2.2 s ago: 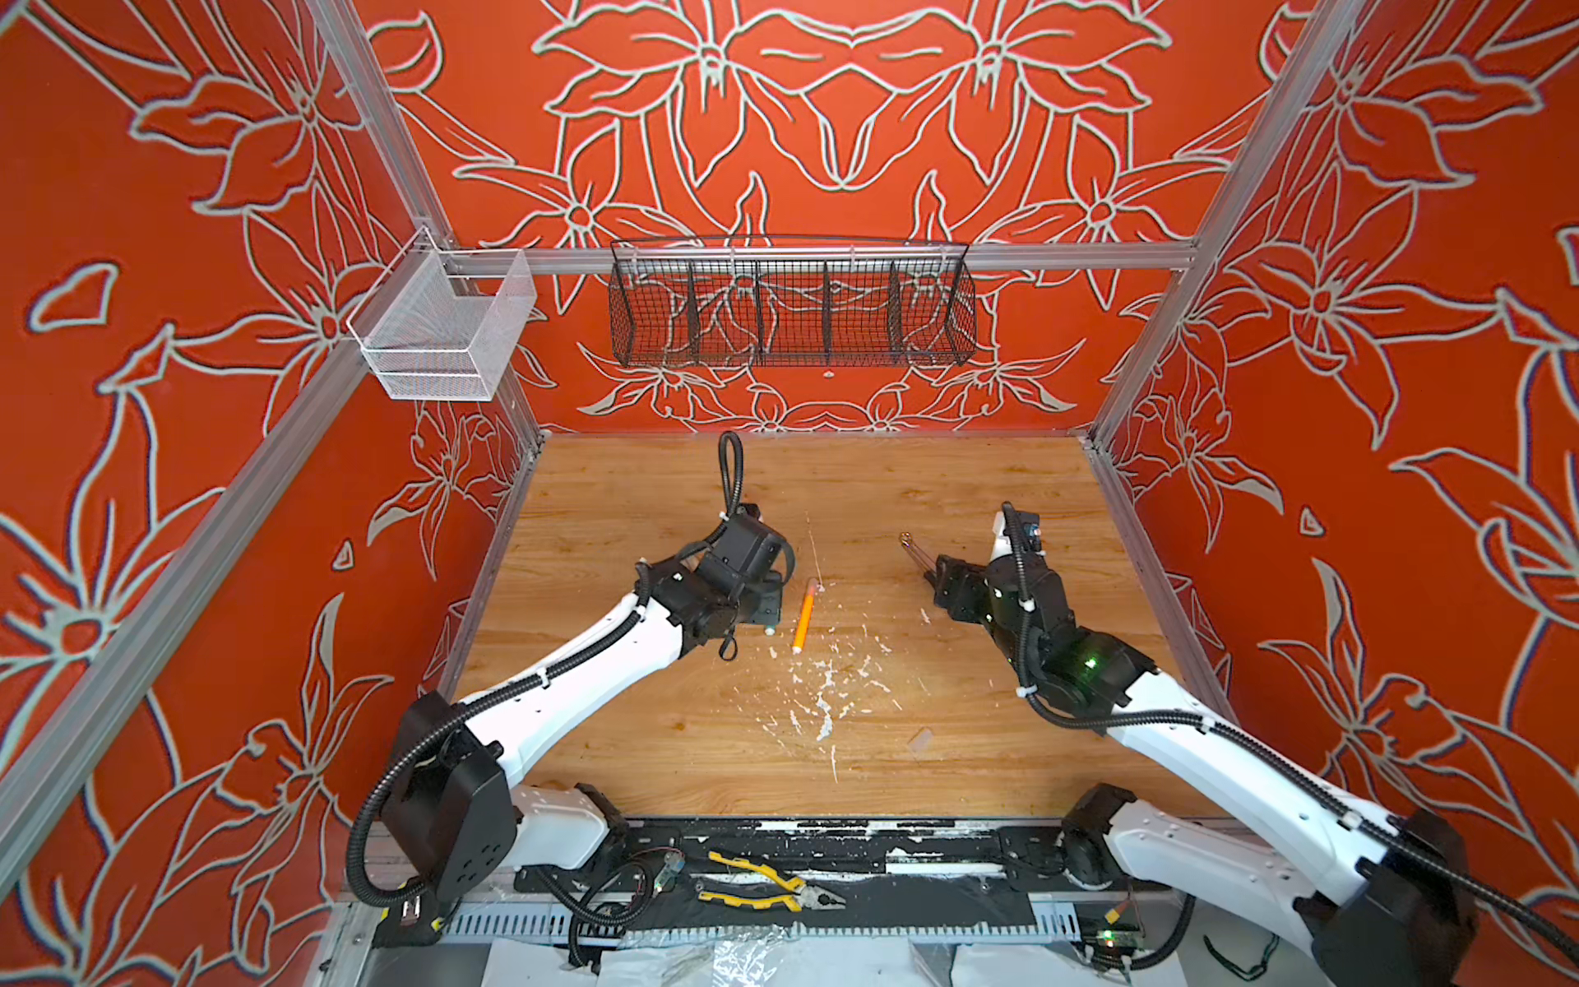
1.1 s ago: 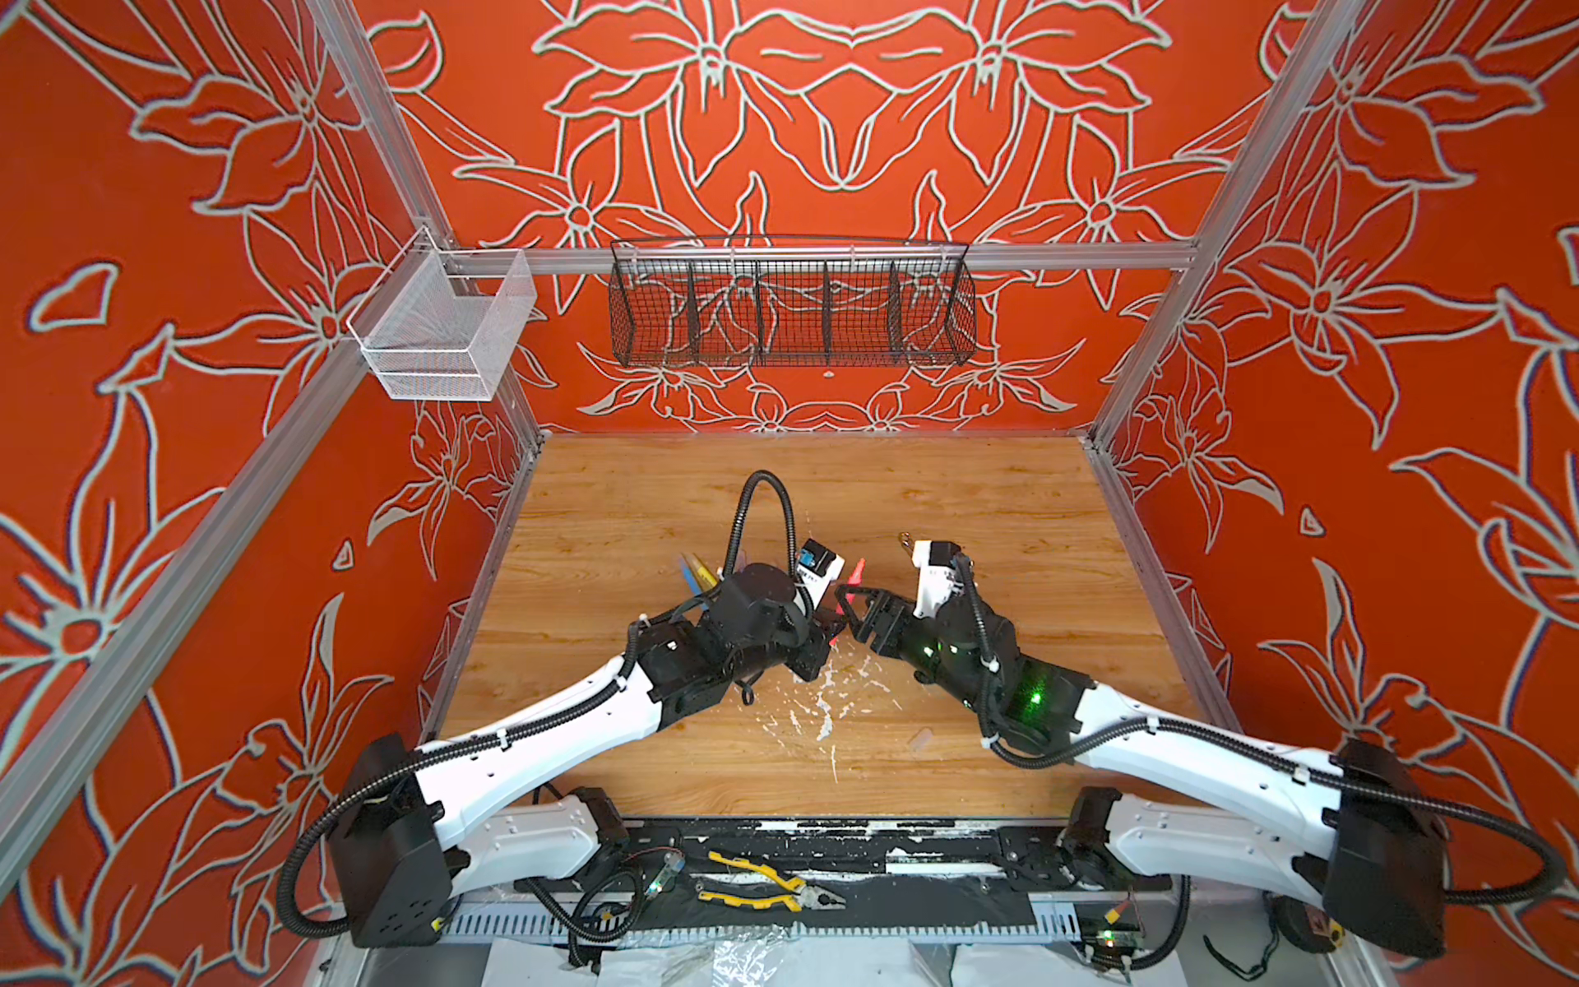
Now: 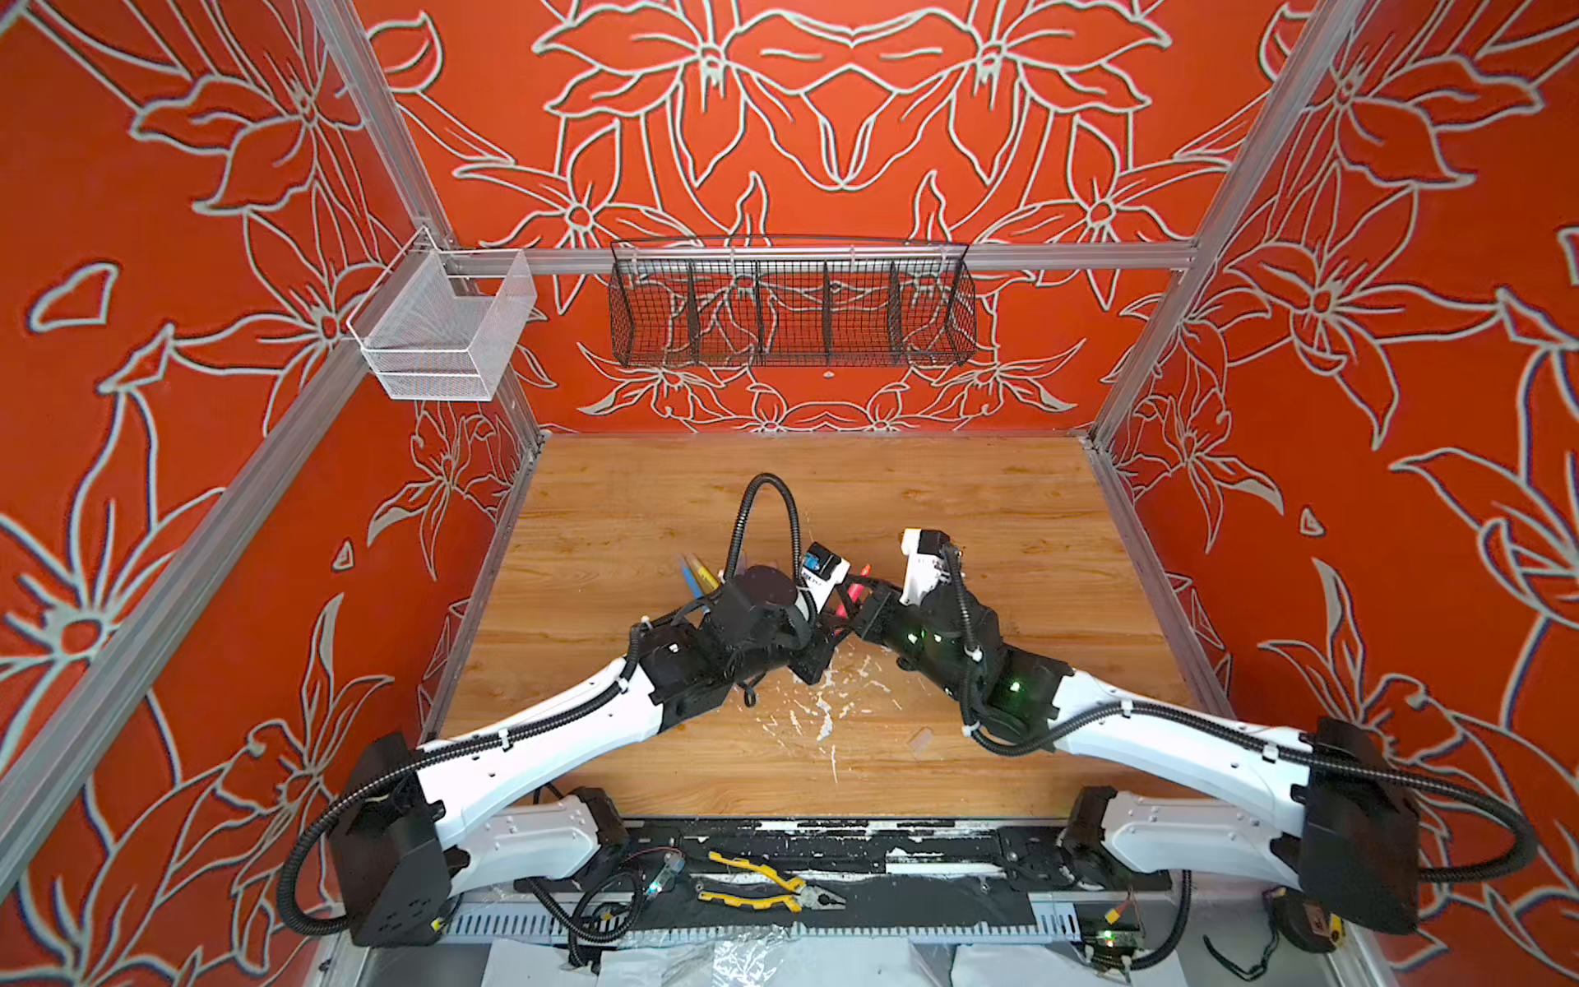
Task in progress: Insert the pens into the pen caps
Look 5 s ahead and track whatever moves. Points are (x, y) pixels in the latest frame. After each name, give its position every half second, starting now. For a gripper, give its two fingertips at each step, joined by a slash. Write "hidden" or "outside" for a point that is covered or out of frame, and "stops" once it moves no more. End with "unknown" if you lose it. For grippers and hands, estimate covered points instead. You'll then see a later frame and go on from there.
pink pen: (846, 602) (841, 602) (821, 590) (793, 579) stops
robot's left gripper: (841, 619)/(852, 627) (838, 619)/(844, 624) (831, 612)/(837, 616) (789, 595)/(796, 597) stops
robot's right gripper: (832, 578)/(836, 580) (819, 581)/(823, 584) (848, 586)/(872, 596) (885, 678)/(920, 682) (905, 731)/(940, 734) (883, 744)/(918, 746) (888, 742)/(918, 741) (885, 746)/(912, 742) (891, 743)/(910, 741) (891, 738)/(900, 737) (890, 730)/(898, 730)

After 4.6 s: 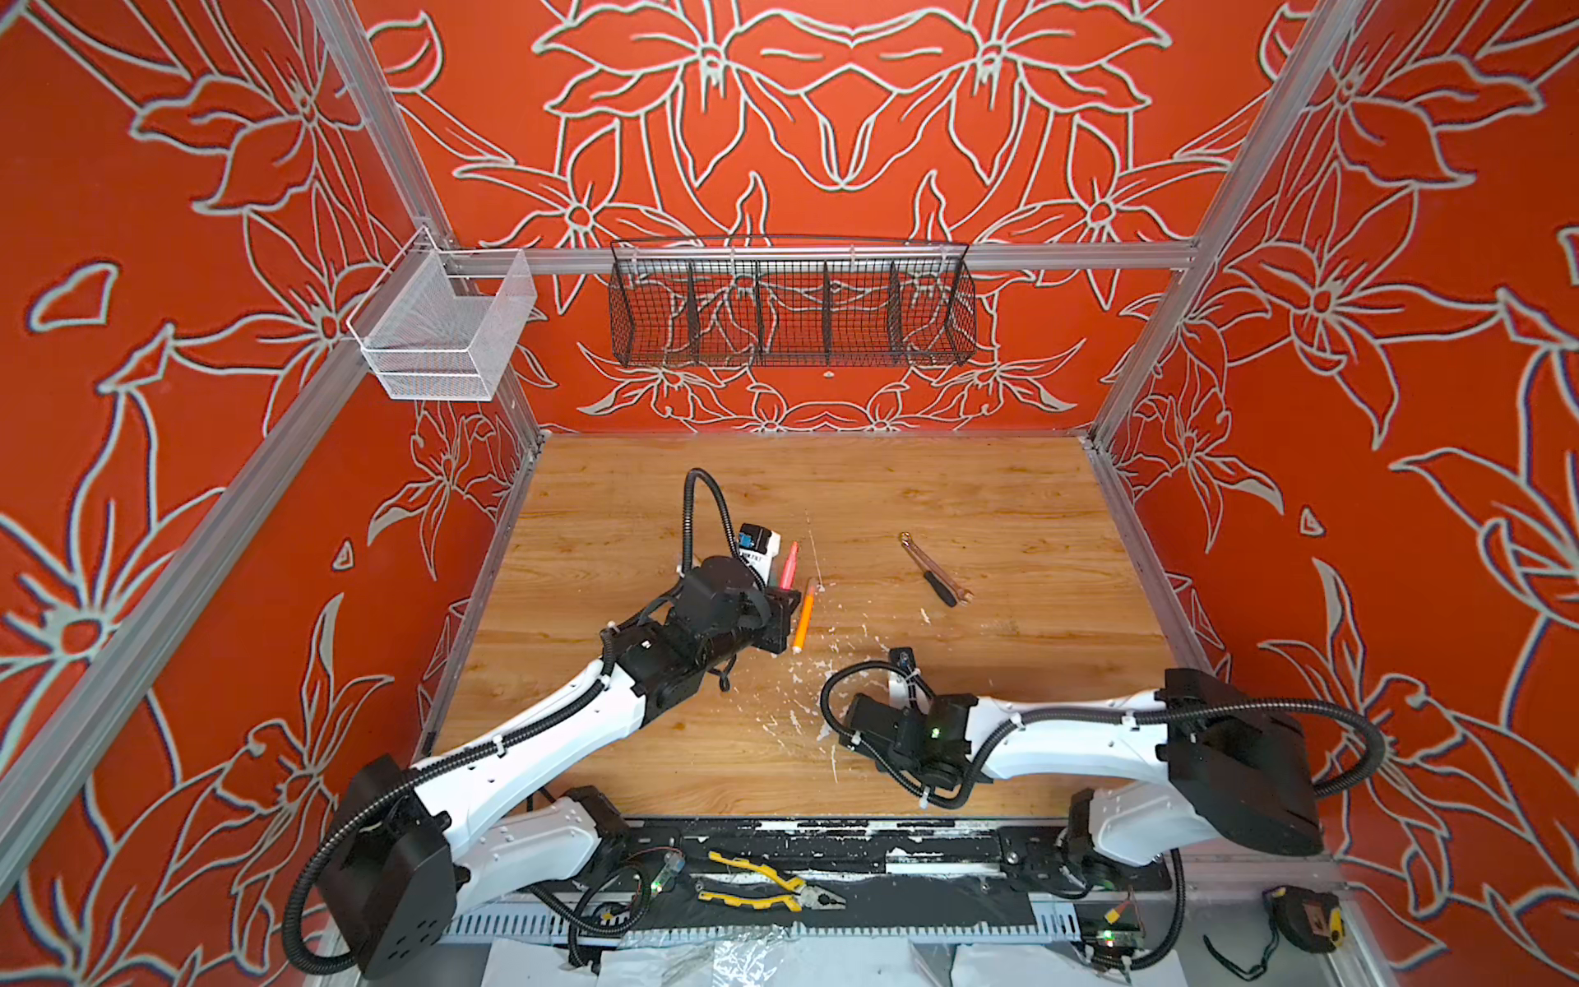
clear pen cap: hidden hidden (881, 572) (838, 534) (826, 530) (819, 535) (822, 550) (819, 558) (817, 560) hidden hidden
robot's left gripper: (789, 594)/(796, 596) (793, 599)/(799, 601) (806, 609)/(812, 612) stops
robot's right gripper: (891, 737)/(899, 736) (887, 718)/(896, 718) (882, 585)/(890, 587) (826, 530)/(833, 532) (815, 530)/(822, 531) (807, 535)/(814, 536) (812, 548)/(819, 549) (809, 558)/(814, 560) (802, 568)/(827, 573) (806, 518)/(829, 526) (797, 528)/(803, 530)

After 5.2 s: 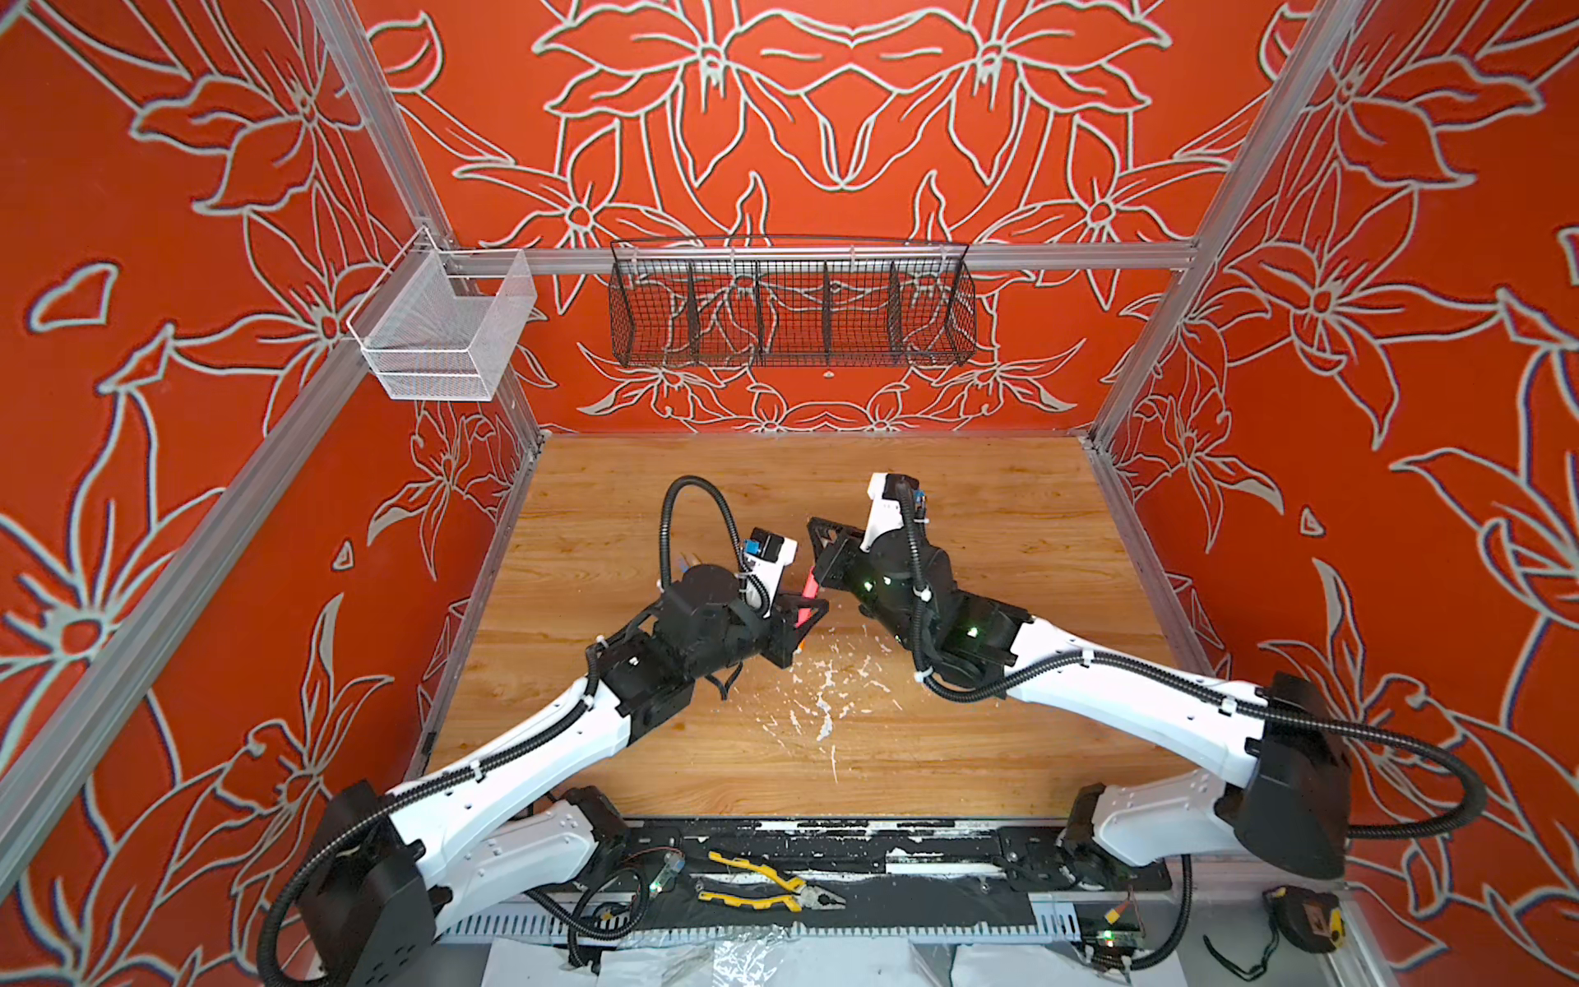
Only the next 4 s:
pink pen: (809, 592) (834, 568) (839, 585) (844, 602) (858, 622) (872, 642) (881, 654) stops
robot's left gripper: (817, 599)/(823, 602) (841, 576)/(847, 579) (827, 539)/(833, 542) (840, 641)/(847, 643) (849, 649)/(861, 651) (751, 565)/(814, 567) (589, 605)/(649, 592) (587, 597)/(646, 585) (603, 591)/(660, 584)
robot's right gripper: (803, 524)/(809, 526) (834, 501)/(840, 503) (817, 538)/(836, 544) (967, 515)/(1029, 544) (1011, 591)/(1082, 598) (1033, 588)/(1099, 600) (1017, 574)/(1081, 581) (1007, 575)/(1070, 580) (1005, 575)/(1067, 580)

